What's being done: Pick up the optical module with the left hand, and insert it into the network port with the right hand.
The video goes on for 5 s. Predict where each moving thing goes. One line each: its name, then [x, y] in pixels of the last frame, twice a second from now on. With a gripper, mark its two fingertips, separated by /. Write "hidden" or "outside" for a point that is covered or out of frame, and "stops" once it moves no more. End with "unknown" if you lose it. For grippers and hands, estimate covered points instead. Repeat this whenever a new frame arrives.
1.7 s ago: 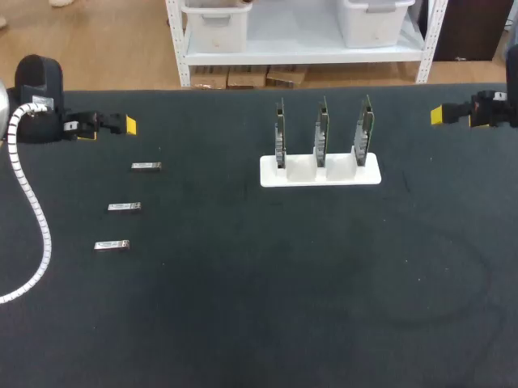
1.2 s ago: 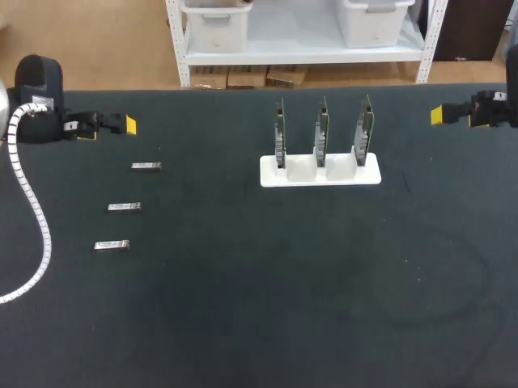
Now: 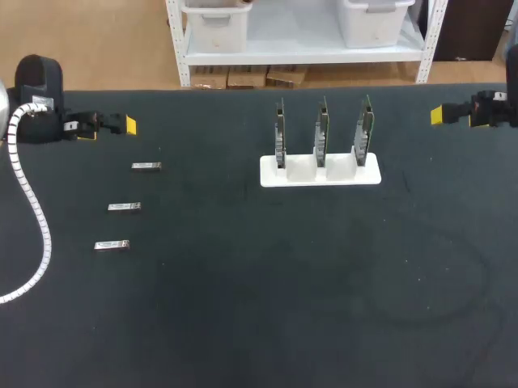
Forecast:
robot's left gripper: [94, 134]/[131, 129] [96, 131]/[134, 135] [105, 119]/[138, 145] [115, 131]/[131, 167] [130, 144]/[133, 180] [136, 147]/[139, 183] [130, 147]/[133, 183] [135, 146]/[138, 181] [136, 149]/[140, 181] [133, 153]/[138, 184] [136, 158]/[139, 178]

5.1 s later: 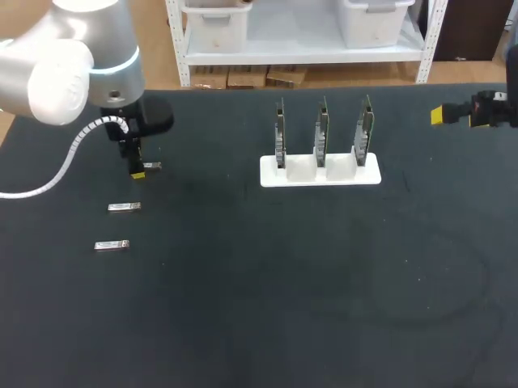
silver optical module: [146, 167] [150, 160] [168, 108] [181, 65] [177, 57] [197, 48] [245, 46] [270, 51] [274, 58] [277, 65] [280, 72]
robot's left gripper: [136, 159]/[139, 176] [139, 163]/[140, 167] [160, 105]/[163, 108] [178, 75]/[181, 77] [169, 73]/[172, 74] [197, 65]/[199, 67] [246, 59]/[247, 63] [269, 62]/[270, 66] [275, 74]/[276, 79] [278, 75]/[279, 79] [279, 82]/[280, 86]

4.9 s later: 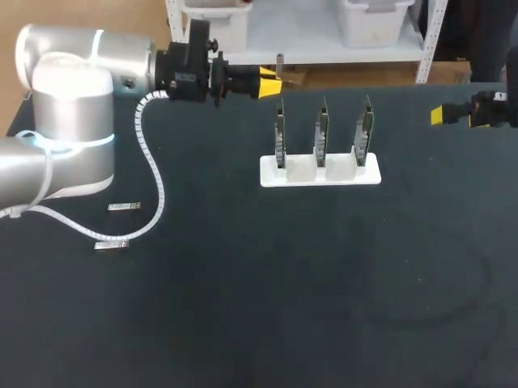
silver optical module: [279, 71] [281, 76] [283, 80] [282, 81] stops
robot's left gripper: [279, 81]/[279, 85] [284, 88]/[284, 92] [284, 91]/[285, 95] [286, 92]/[286, 96] [281, 94]/[282, 97] stops
robot's right gripper: [435, 120]/[470, 123] [435, 120]/[470, 123] [435, 120]/[470, 123] [435, 120]/[470, 123] [435, 120]/[470, 123] [433, 115]/[468, 113] [383, 93]/[410, 76] [382, 92]/[398, 74] [344, 90]/[351, 67] [328, 94]/[324, 68] [310, 94]/[306, 66]

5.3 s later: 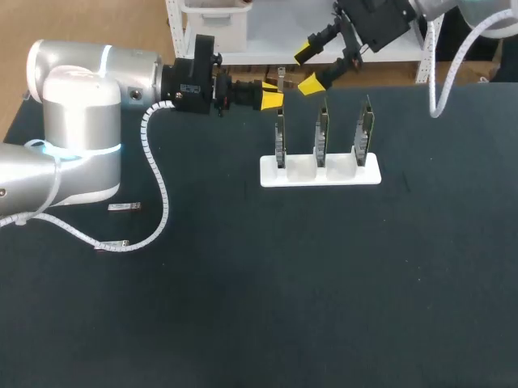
robot's left gripper: [281, 95]/[281, 98] [281, 95]/[281, 98] [281, 95]/[281, 98] [281, 95]/[281, 98] [281, 95]/[281, 98] [280, 90]/[282, 103] [277, 82]/[279, 113] [258, 91]/[262, 122] [259, 96]/[264, 128] stops
robot's right gripper: [301, 88]/[297, 61] [288, 87]/[281, 63] [283, 85]/[277, 61] [278, 87]/[275, 63] [279, 78]/[278, 69] [281, 75]/[281, 71] [285, 74]/[284, 70] [287, 74]/[286, 70] [287, 75]/[286, 71] [285, 84]/[284, 79] [279, 86]/[278, 82]

